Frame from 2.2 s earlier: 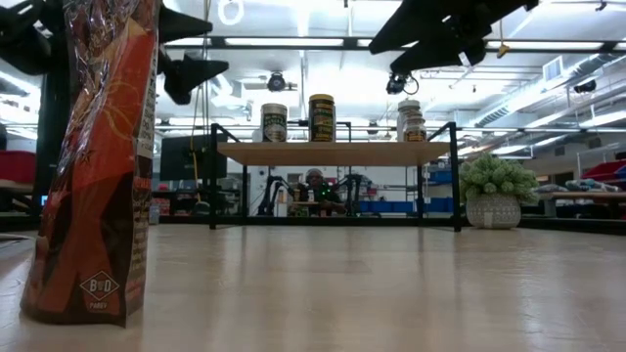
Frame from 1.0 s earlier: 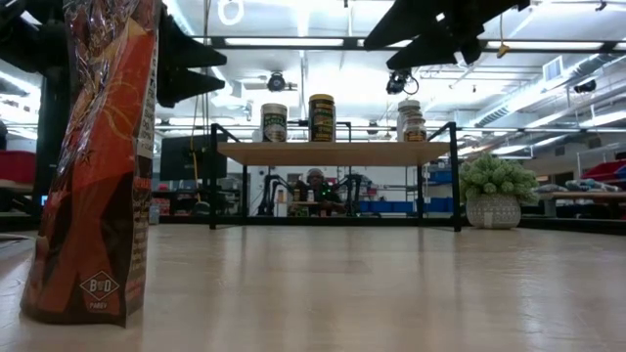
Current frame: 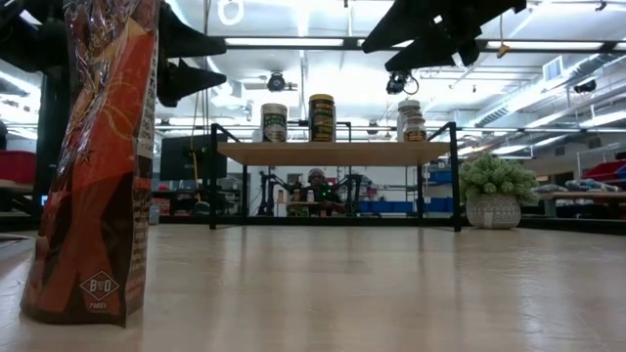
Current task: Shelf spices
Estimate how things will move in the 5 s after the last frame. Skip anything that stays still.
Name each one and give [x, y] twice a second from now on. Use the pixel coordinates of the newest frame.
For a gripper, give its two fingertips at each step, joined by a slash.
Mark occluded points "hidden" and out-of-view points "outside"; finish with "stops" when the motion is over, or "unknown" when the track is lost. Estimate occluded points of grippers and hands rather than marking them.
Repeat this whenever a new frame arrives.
smoked paprika tin: hidden hidden hidden hidden hidden hidden [619, 201] [598, 202] [570, 202] [543, 203] [519, 203]
robot's left gripper: [225, 79]/[226, 51] [222, 63]/[217, 48] [211, 50]/[207, 38] [211, 50]/[207, 38] [211, 52]/[207, 40] stops
robot's right gripper: [363, 50]/[385, 68] [378, 31]/[401, 47] outside [591, 57]/[600, 63] outside outside outside [575, 152]/[606, 162] [603, 137]/outside [583, 136]/[594, 135] [563, 164]/[564, 164]

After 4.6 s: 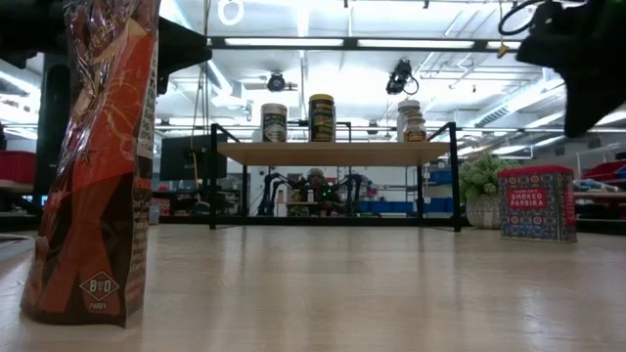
smoked paprika tin: [537, 203] [514, 203] [492, 203] stops
robot's right gripper: [572, 136]/[576, 135] [565, 172]/[566, 172] [492, 162]/[492, 162] [599, 100]/[599, 100] outside outside outside outside outside outside [562, 121]/[562, 121]

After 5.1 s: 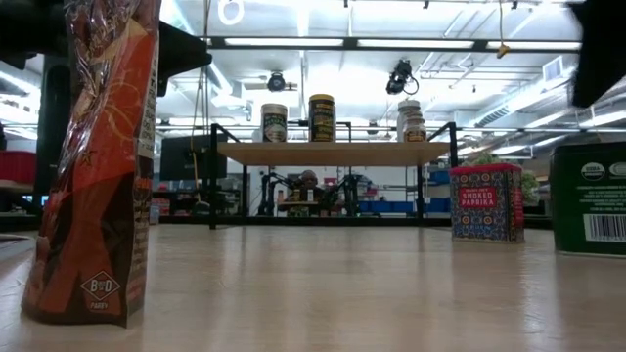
robot's right gripper: [585, 107]/[585, 107] outside outside outside outside outside outside outside [512, 91]/[512, 91] [487, 67]/[487, 67] [433, 99]/[433, 99]

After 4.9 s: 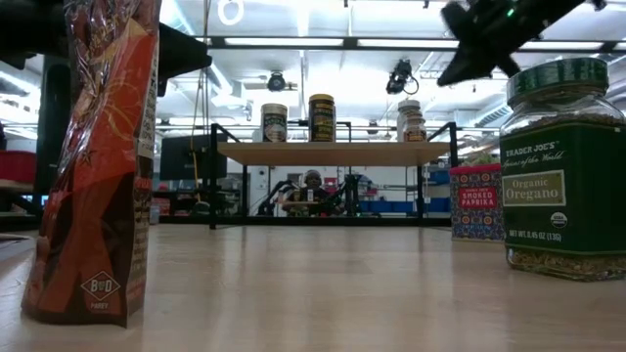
small glass spice jar: [415, 128] [413, 128] [409, 128] [394, 130] [391, 130] [378, 130] [350, 128] stops
robot's left gripper: [211, 61]/[207, 51] [211, 66]/[208, 57] [210, 67]/[208, 58] [210, 67]/[208, 58] [210, 67]/[208, 58] [210, 67]/[208, 58] [210, 69]/[208, 60] [209, 74]/[207, 66] [210, 73]/[207, 64] [211, 68]/[208, 59] [211, 65]/[208, 57]
robot's right gripper: [438, 85]/[438, 85] [411, 112]/[411, 112] [418, 108]/[418, 108] [401, 116]/[401, 116] [399, 105]/[399, 105] [383, 123]/[383, 123] [381, 106]/[381, 106] [452, 70]/[452, 70] [547, 79]/[547, 79] outside outside

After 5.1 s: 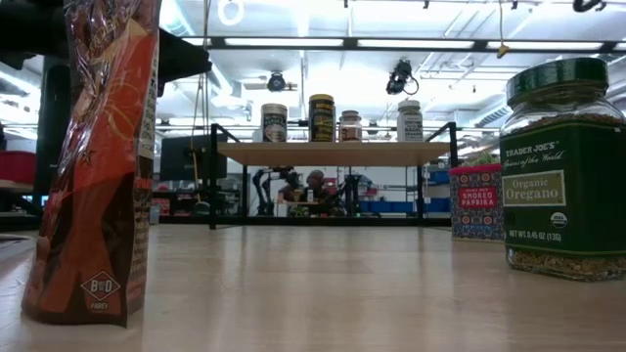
green-lidded oregano jar: [564, 171] [564, 171] [564, 171] [567, 172] [570, 173] [576, 164] [546, 89] [460, 34] [434, 18] [486, 36] [477, 57]
robot's right gripper: outside outside outside [537, 174]/[611, 212] [511, 169]/[580, 206] [538, 184]/[583, 204] [526, 109]/[565, 138] [440, 23]/[453, 38] [424, 21]/[432, 32] [480, 49]/[485, 60] [460, 75]/[459, 86]

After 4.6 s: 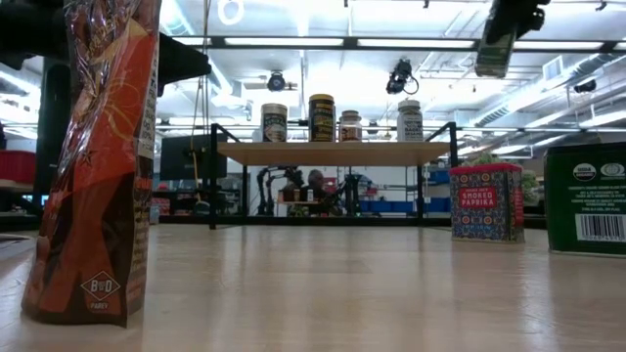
green-lidded oregano jar: [499, 41] [472, 61] [445, 81] [424, 98] [424, 108] [424, 111] stops
robot's right gripper: [489, 46]/[492, 56] [452, 80]/[450, 91] [428, 90]/[423, 99] [421, 102]/[415, 110] [425, 114]/[417, 122] [424, 117]/[416, 125] [424, 117]/[417, 125] [426, 120]/[418, 126] [426, 119]/[418, 127] [421, 100]/[414, 108] [422, 58]/[418, 70]

